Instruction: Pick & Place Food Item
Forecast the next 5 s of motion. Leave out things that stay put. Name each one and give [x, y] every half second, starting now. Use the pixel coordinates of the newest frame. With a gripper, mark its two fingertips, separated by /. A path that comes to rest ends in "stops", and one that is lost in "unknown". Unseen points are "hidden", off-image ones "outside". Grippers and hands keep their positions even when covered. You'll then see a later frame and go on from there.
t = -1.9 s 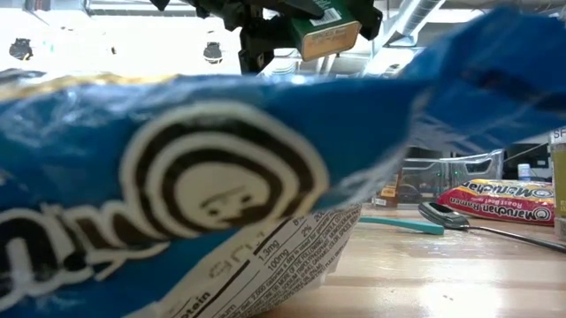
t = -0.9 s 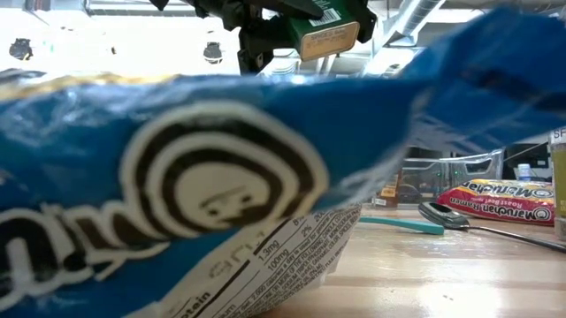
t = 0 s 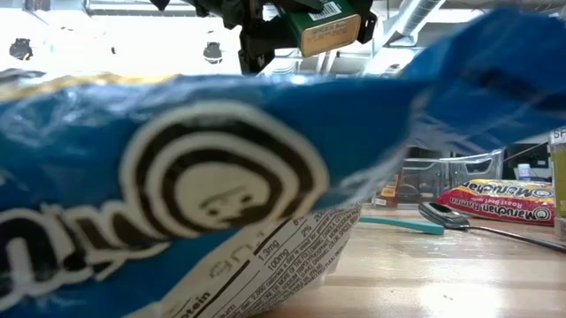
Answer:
green spice tin: [318, 17] [324, 18] [328, 21] [349, 26] [372, 31] [385, 34] hidden hidden hidden [417, 163] [413, 175]
robot's left gripper: [314, 44]/[317, 14] [283, 57]/[285, 16] [248, 35]/[249, 3] [216, 7]/outside outside outside stops
robot's right gripper: outside/[305, 8] outside/[309, 12] outside/[315, 17] outside outside/[362, 4] [395, 23]/[403, 26] [412, 41]/[422, 43] [418, 94]/[430, 96] [400, 140]/[411, 142] [394, 164]/[405, 166] [393, 166]/[408, 168]

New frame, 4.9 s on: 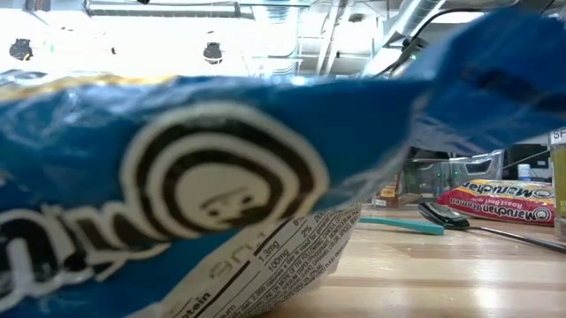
robot's right gripper: [394, 165]/[407, 166] [392, 166]/[408, 168] [390, 160]/[407, 163] [389, 122]/[404, 128] [384, 66]/[392, 80] [391, 26]/[392, 33] [395, 22]/[395, 22] stops

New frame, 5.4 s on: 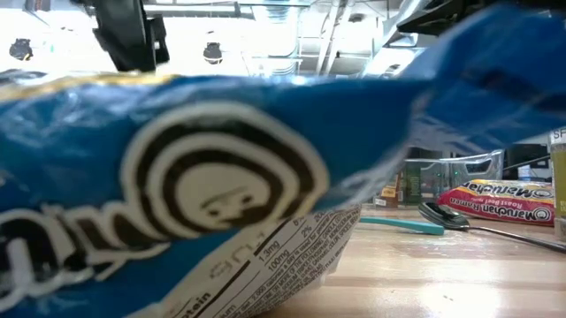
robot's left gripper: [154, 84]/[146, 60] [165, 143]/[170, 132] [154, 148]/[165, 138] [141, 148]/[154, 139] [155, 143]/[171, 129] [142, 164]/[162, 147] [132, 186]/[154, 166] [126, 192]/[147, 173] [126, 192]/[146, 173] [119, 195]/[138, 177] [124, 190]/[133, 182]

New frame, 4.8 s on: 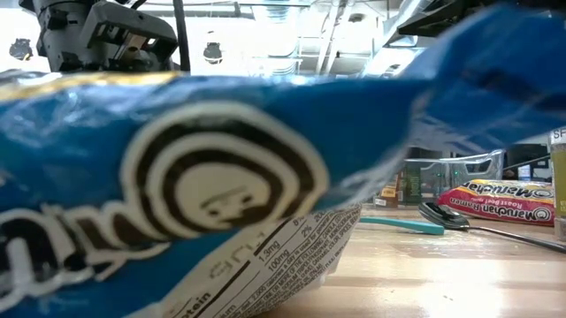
orange ramen packet: hidden hidden hidden hidden hidden hidden [265, 55] [269, 100] hidden hidden hidden
robot's left gripper: [122, 192]/[135, 179] [125, 189]/[131, 183] [130, 185]/[130, 184] [174, 95]/[174, 95] outside outside [253, 20]/[253, 20] [270, 71]/[270, 71] [278, 127]/[278, 127] [278, 135]/[278, 135] [279, 146]/[279, 146]

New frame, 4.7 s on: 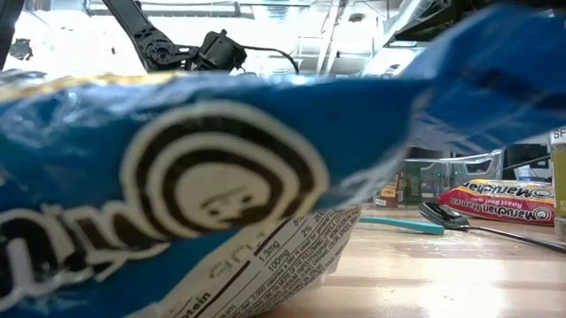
robot's left gripper: [277, 148]/[278, 148] [279, 145]/[281, 144] [284, 135]/[293, 128] [288, 116]/[295, 108] [274, 12]/[275, 1] outside outside outside [56, 111]/[63, 108] [70, 115]/[77, 110] [108, 138]/[118, 135]

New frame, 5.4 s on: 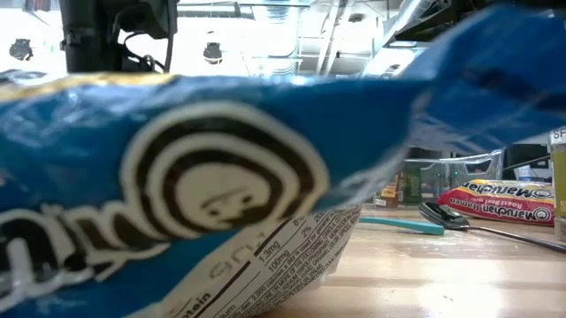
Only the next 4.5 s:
dark red ramen packet: hidden hidden hidden hidden hidden hidden hidden hidden [179, 108] [191, 52]
robot's left gripper: [102, 160]/[113, 162] [103, 169]/[115, 172] [92, 181]/[104, 186] [93, 183]/[105, 188] [95, 184]/[103, 187] [104, 186]/[109, 187] [114, 184]/[114, 184] [135, 139]/[135, 139] [175, 72]/[175, 72] [200, 1]/[200, 1]

